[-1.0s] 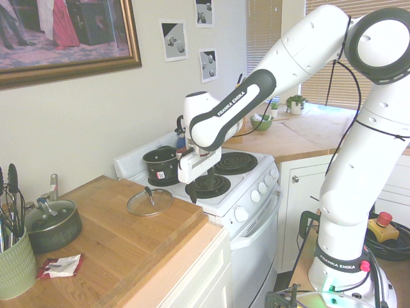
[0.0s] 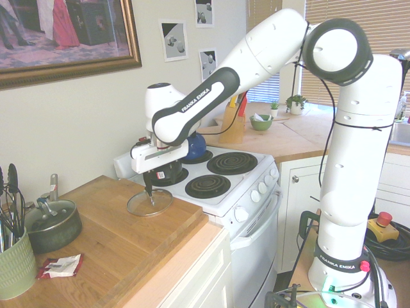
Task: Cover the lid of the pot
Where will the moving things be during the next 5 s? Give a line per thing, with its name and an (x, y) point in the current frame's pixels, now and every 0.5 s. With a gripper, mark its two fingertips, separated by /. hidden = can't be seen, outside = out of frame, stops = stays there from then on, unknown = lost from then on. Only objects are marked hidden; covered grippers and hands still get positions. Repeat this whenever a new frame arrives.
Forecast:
glass pot lid: (150, 201) (150, 201) (150, 201) (150, 201) (149, 200) (148, 199) (150, 184) (153, 162) (157, 152) stops
robot gripper: (151, 196)/(174, 184) (136, 196)/(160, 187) (137, 199)/(159, 191) (139, 198)/(156, 192) (140, 197)/(153, 192) (142, 195)/(150, 192) (145, 179)/(151, 178) (149, 156)/(154, 156) (154, 146)/(158, 146) stops

